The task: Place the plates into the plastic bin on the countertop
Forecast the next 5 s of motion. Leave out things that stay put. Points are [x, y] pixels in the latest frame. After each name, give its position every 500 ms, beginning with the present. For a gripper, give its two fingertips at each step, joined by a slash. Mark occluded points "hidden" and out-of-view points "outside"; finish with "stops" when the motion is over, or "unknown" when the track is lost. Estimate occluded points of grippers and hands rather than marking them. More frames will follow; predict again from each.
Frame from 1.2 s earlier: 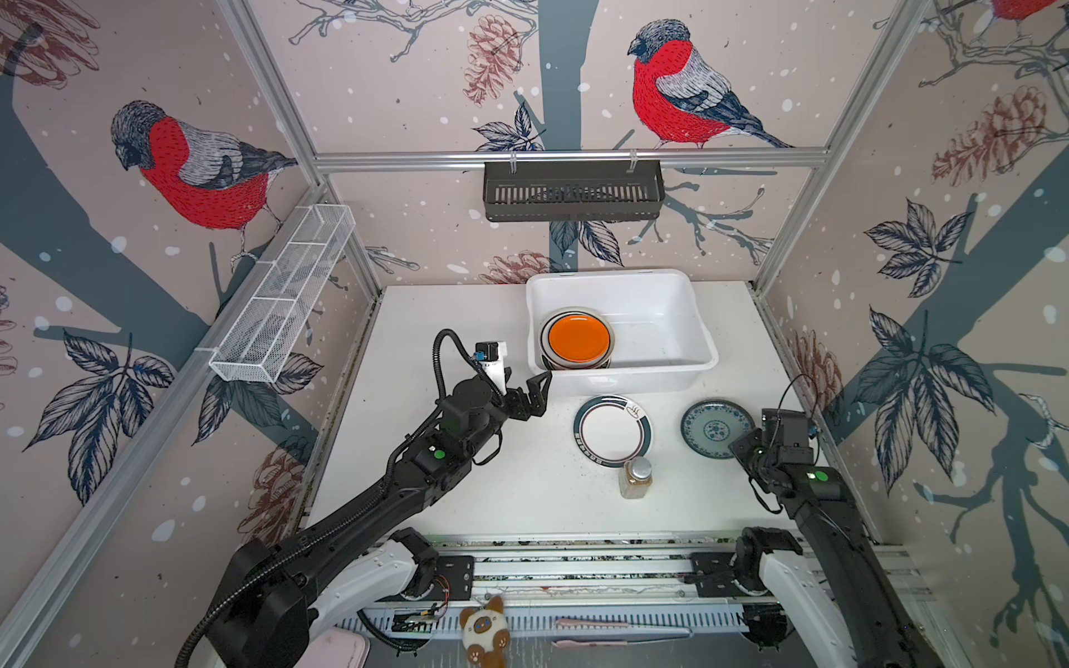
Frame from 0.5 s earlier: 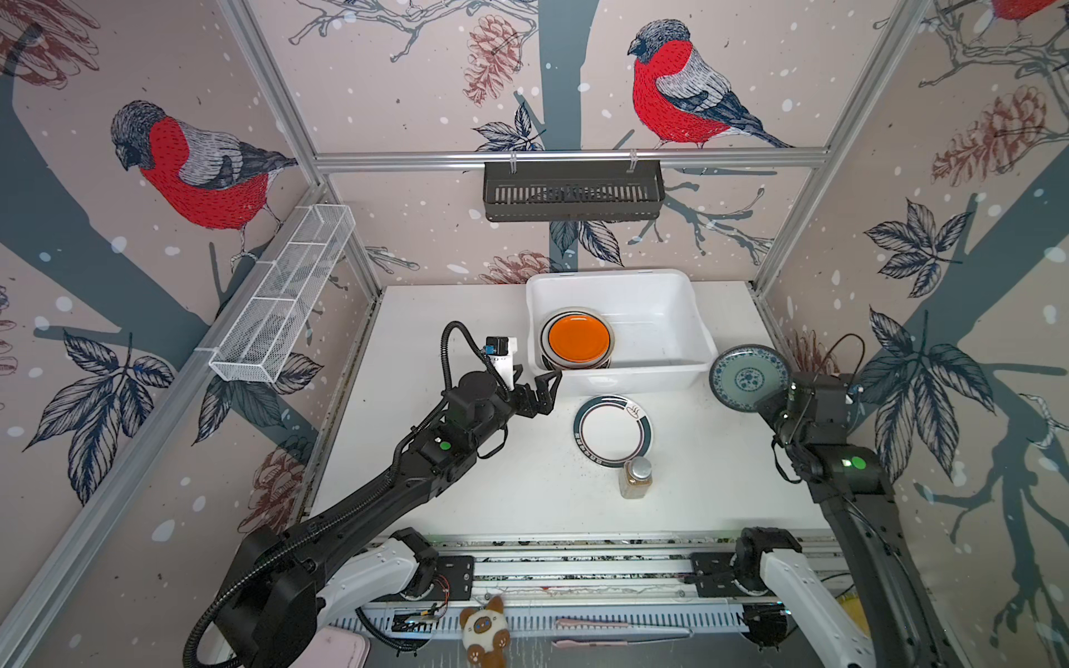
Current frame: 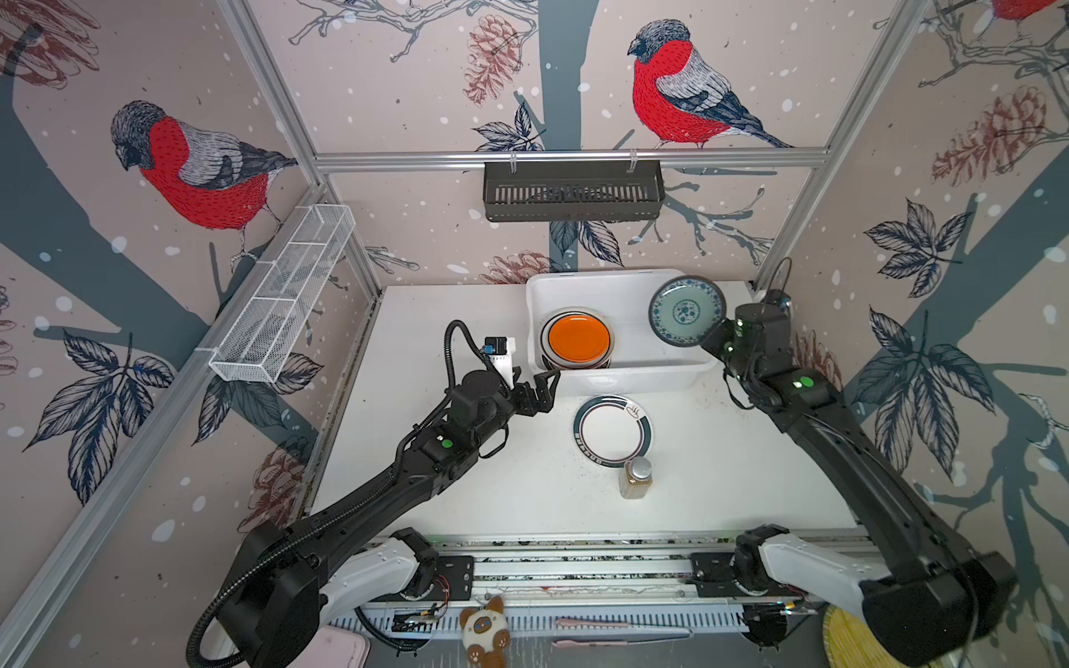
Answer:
green patterned plate: [687, 312] [593, 317] [578, 330] stops
robot's left gripper: [521, 368]/[558, 372] [507, 376]/[545, 377] [496, 383]/[536, 383] [495, 383]/[535, 383] [497, 391]/[537, 391] [503, 392]/[541, 393] [508, 390]/[546, 390] [512, 386]/[549, 387] stops
robot's right gripper: [714, 326]/[715, 326] [620, 317]/[621, 317] [603, 327]/[604, 327] [591, 320]/[625, 328] [635, 338]/[671, 348] [652, 395]/[680, 406] [646, 427]/[662, 440] [642, 436]/[654, 448] [638, 434]/[647, 442] [633, 432]/[637, 436] [628, 430]/[629, 430]

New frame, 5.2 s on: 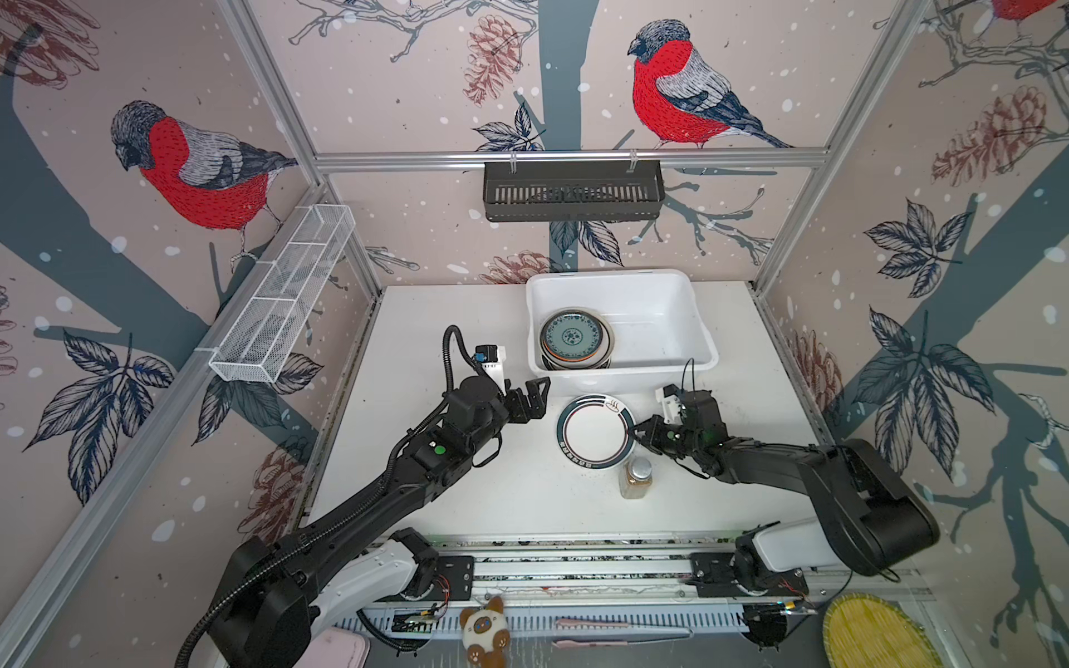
white plate with dark rim: [595, 431] [594, 429] [588, 419] [583, 386] [579, 352] [575, 319] [573, 337] stops
robot's left gripper: [511, 381]/[548, 380] [508, 381]/[545, 380] [504, 382]/[542, 380] [499, 378]/[537, 377] [491, 375]/[529, 374] [485, 374]/[525, 373] [480, 372]/[522, 369] [409, 377]/[453, 364] [395, 397]/[437, 385] [407, 381]/[449, 374] [400, 382]/[441, 371]
robot's right gripper: [628, 428]/[628, 428] [625, 417]/[626, 417] [619, 405]/[619, 405] [609, 369]/[609, 369] [607, 323]/[607, 323] [606, 311]/[606, 311] [592, 308]/[615, 316] [646, 312]/[682, 319] [735, 362]/[777, 384] [756, 381]/[796, 406] [717, 370]/[758, 382]

